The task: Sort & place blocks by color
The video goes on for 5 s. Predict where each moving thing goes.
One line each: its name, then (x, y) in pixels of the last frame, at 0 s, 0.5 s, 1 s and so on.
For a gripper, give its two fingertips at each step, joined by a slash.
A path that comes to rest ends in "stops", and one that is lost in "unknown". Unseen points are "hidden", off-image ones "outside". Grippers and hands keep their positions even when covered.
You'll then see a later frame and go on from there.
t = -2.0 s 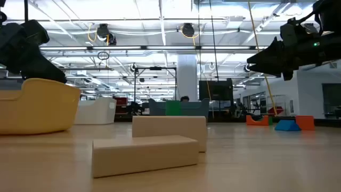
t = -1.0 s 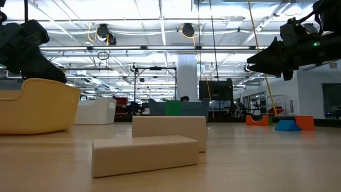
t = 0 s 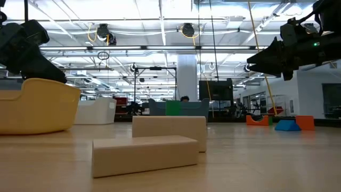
robot's left gripper: (67, 81)/(65, 77) (67, 81)/(65, 77) (67, 81)/(65, 77) (67, 81)/(65, 77) (67, 82)/(65, 77) (67, 81)/(65, 77) (72, 69)/(69, 64) (77, 46)/(73, 36) (80, 34)/(75, 22) (85, 30)/(81, 19) (91, 17)/(87, 5)
robot's right gripper: (250, 67)/(253, 73) (250, 67)/(253, 72) (250, 66)/(253, 72) (249, 51)/(251, 59) (249, 52)/(251, 61) (249, 53)/(251, 62) (249, 54)/(251, 62) (249, 54)/(251, 62) (249, 52)/(251, 61) (244, 31)/(244, 41) (242, 26)/(244, 36)

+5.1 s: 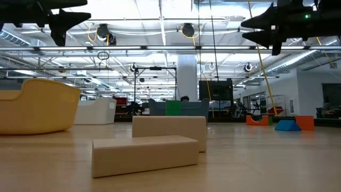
red-orange block: (305, 123) (305, 123) (305, 123) (305, 123) (305, 123) (309, 123) (313, 122) (275, 94) (228, 60) (196, 37) (188, 33)
robot's left gripper: (92, 14)/(88, 2) (94, 17)/(90, 5) (94, 17)/(90, 5) (94, 17)/(90, 5) (94, 22)/(91, 10) (94, 22)/(91, 10) (94, 22)/(91, 10) (94, 22)/(91, 11) (107, 34)/(106, 30) (133, 24)/(134, 24) (154, 27)/(156, 28)
robot's right gripper: (241, 24)/(243, 34) (237, 21)/(240, 30) (242, 40)/(247, 46) (261, 83)/(269, 89) (296, 103)/(305, 104) (303, 118)/(312, 119) (308, 126)/(314, 127) (263, 101)/(268, 106) (204, 28)/(204, 37) (187, 25)/(186, 37) (173, 17)/(172, 29)

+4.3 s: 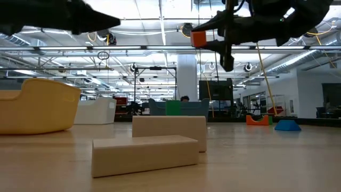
red-orange block: (199, 39) (191, 35) (184, 30) (176, 26) (184, 70) (196, 85) hidden hidden hidden hidden hidden
robot's left gripper: (122, 21)/(122, 21) (148, 27)/(149, 29) (159, 17)/(161, 18) (164, 15)/(166, 17) (163, 16)/(165, 17) (163, 15)/(165, 16) (163, 17)/(165, 17) (163, 20)/(165, 20) (162, 26)/(165, 24) stops
robot's right gripper: (193, 32)/(193, 42) (180, 23)/(179, 34) (172, 22)/(172, 33) (172, 19)/(172, 31) (180, 65)/(183, 72) (191, 81)/(196, 86) (190, 71)/(195, 79) (231, 66)/(231, 78) (294, 104)/(279, 106) (298, 118)/(282, 117) (288, 121)/(274, 118)

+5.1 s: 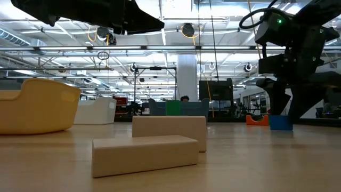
blue triangular block: (281, 123) (257, 100) (234, 78) (214, 52) (199, 22) (185, 3) (181, 1) stops
robot's left gripper: (162, 27)/(164, 26) (162, 27)/(164, 26) (162, 28)/(164, 25) (166, 11)/(167, 2) (171, 16)/outside (180, 14)/outside (187, 6)/outside (188, 6)/outside (188, 6)/outside outside outside
robot's right gripper: (287, 121)/(274, 118) (287, 128)/(278, 126) (265, 117)/(259, 116) (212, 34)/(209, 38) (200, 14)/(198, 17) outside/(179, 2) (177, 9)/(176, 6) (177, 10)/(176, 5) (177, 2)/outside (177, 0)/outside outside

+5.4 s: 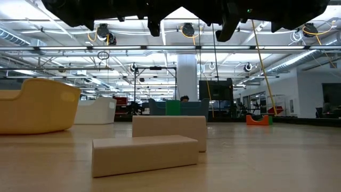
blue triangular block: (180, 1) (180, 2) (184, 6) (161, 40) (124, 75) (93, 90) (87, 93) hidden hidden hidden hidden
orange arch block: (257, 121) (257, 121) (257, 121) (257, 121) (257, 121) (257, 121) (257, 121) (257, 121) (257, 121) (249, 121) (244, 121)
robot's left gripper: outside outside (190, 3)/outside (171, 51)/(172, 49) (124, 81)/(126, 80) (86, 97)/(89, 97) (84, 96)/(89, 97) (105, 89)/(112, 86) (121, 63)/(126, 56) (132, 43)/(133, 32) (131, 44)/(133, 34)
robot's right gripper: outside (176, 11)/(177, 2) (185, 41)/(187, 31) (207, 58)/(211, 49) (212, 74)/(218, 67) (220, 86)/(226, 85) (240, 89)/(246, 89) (253, 97)/(259, 96) (259, 104)/(267, 104) (259, 118)/(267, 120) (250, 113)/(257, 114)

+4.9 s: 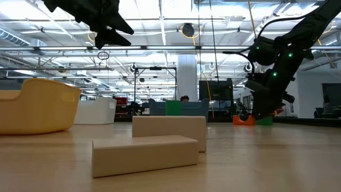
robot's right gripper: (254, 115)/(261, 116) (246, 110)/(252, 110) (248, 115)/(254, 116) (246, 113)/(252, 115) (246, 113)/(251, 115) (247, 113)/(250, 114) (244, 111)/(248, 112) (242, 109)/(249, 112) (237, 101)/(242, 103) (230, 95)/(236, 98) (231, 106)/(238, 107)

